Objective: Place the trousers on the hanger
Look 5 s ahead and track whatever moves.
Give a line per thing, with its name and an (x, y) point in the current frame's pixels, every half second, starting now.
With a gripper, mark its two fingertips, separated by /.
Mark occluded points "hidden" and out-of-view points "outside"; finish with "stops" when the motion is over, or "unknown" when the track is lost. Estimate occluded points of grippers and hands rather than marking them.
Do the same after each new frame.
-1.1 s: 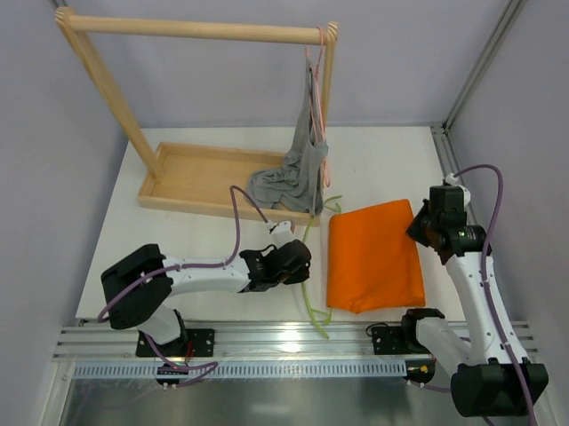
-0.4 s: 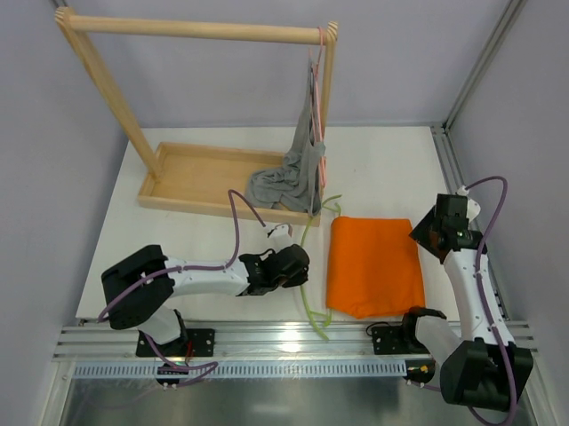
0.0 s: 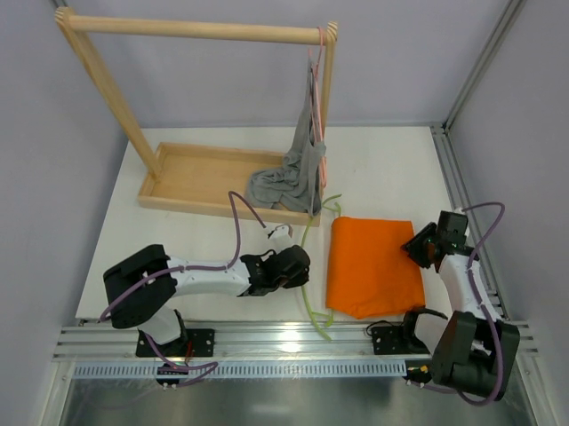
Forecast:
orange trousers: (374, 267) (375, 268) (375, 270) (375, 269) (375, 269) (376, 270) (374, 275) (332, 276) (280, 272) (225, 263) (195, 243)
green hanger: (314, 266) (314, 266) (315, 266) (315, 266) (317, 266) (320, 267) (320, 270) (286, 265) (247, 258) (207, 250) (183, 231)
pink hanger: (318, 112) (318, 112) (318, 112) (318, 112) (318, 112) (318, 112) (318, 112) (318, 112) (303, 105) (304, 105) (308, 107)
robot's left gripper: (305, 274)/(307, 274) (306, 274)/(307, 274) (306, 274)/(307, 274) (307, 274)/(308, 274) (310, 274)/(315, 273) (320, 267)/(321, 267) (320, 270)/(321, 270) (290, 264)/(291, 264) (259, 249)/(260, 249) (227, 245)/(228, 245) (185, 220)/(186, 220)
robot's right gripper: (403, 246)/(409, 253) (392, 220)/(396, 225) (334, 227)/(338, 231) (353, 236)/(355, 241) (383, 236)/(389, 242) (384, 241)/(390, 248) (384, 246)/(390, 253) (360, 257)/(369, 263) (314, 272)/(325, 275) (287, 267)/(298, 269) (299, 247)/(312, 250)

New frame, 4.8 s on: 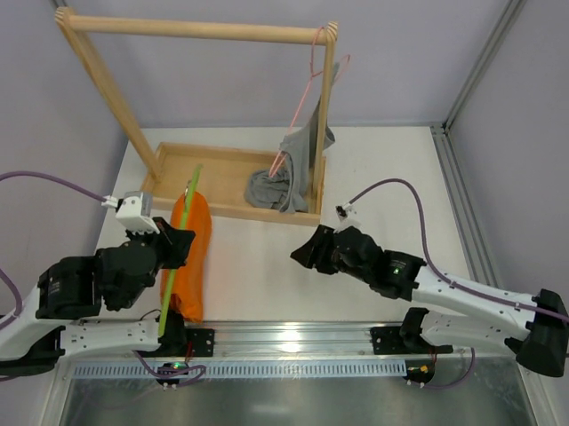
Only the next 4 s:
orange trousers: (188, 257) (211, 212) (208, 189) (203, 157) (190, 132) (183, 125) (190, 126) (181, 128) (194, 127)
green hanger: (180, 244) (189, 203) (187, 162) (175, 129) (165, 104) (162, 96) (163, 96) (158, 97) (168, 96)
pink hanger: (305, 105) (314, 112) stops
robot's left gripper: (193, 231)/(194, 231) (199, 189)/(201, 189) (192, 139)/(193, 139) (182, 110)/(184, 110) (164, 76)/(165, 76) (164, 72)/(166, 72) (124, 105)/(155, 87) (160, 201)/(188, 190) (215, 239)/(236, 234)
robot's right gripper: (292, 255)/(304, 258) (308, 247)/(328, 252) (328, 244)/(348, 250) (330, 246)/(352, 250) (322, 251)/(344, 253) (315, 251)/(338, 253) (322, 248)/(347, 249) (337, 242)/(365, 243) (342, 243)/(370, 244)

